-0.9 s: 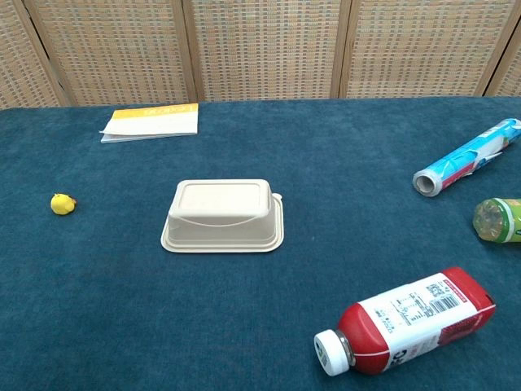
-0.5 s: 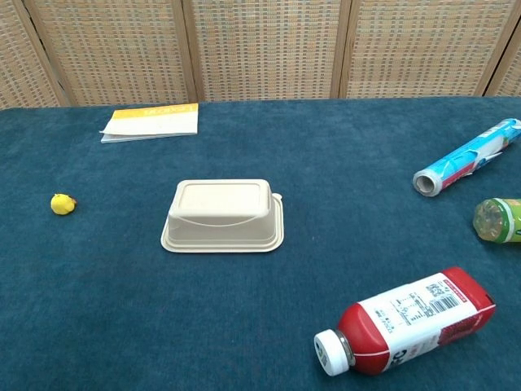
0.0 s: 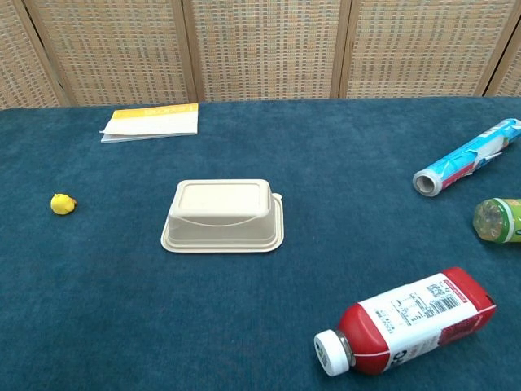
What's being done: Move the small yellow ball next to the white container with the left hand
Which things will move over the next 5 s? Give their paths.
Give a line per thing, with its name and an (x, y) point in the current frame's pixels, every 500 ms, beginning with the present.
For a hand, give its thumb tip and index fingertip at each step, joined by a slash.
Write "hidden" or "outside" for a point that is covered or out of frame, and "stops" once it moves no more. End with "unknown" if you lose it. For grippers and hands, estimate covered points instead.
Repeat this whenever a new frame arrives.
small yellow ball toy: (63, 204) (63, 204) (63, 204) (63, 204) (63, 204) (63, 204) (63, 204) (63, 204) (64, 206) (63, 198) (99, 194)
left robot hand: outside outside outside (0, 201)/(20, 161) (16, 210)/(41, 173) (38, 215)/(59, 186) (49, 217)/(67, 192) (50, 215)/(65, 196) (54, 213)/(64, 199) (55, 205)/(63, 191) (90, 200)/(99, 186)

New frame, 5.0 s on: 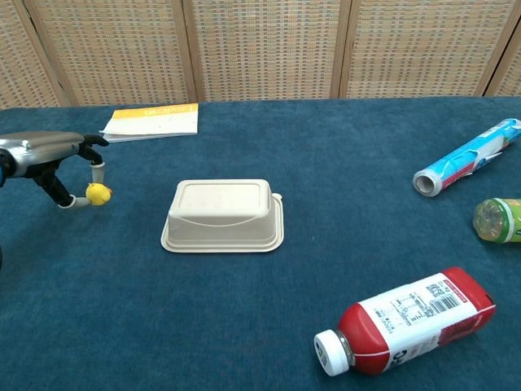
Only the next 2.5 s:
small yellow ball toy: (99, 194) (129, 200) (143, 211) (150, 216) stops
left robot hand: (90, 200)/(99, 186) (121, 207)/(129, 191) (134, 217)/(142, 202) (140, 221)/(157, 191) (126, 207)/(149, 152) (74, 163)/(89, 85)

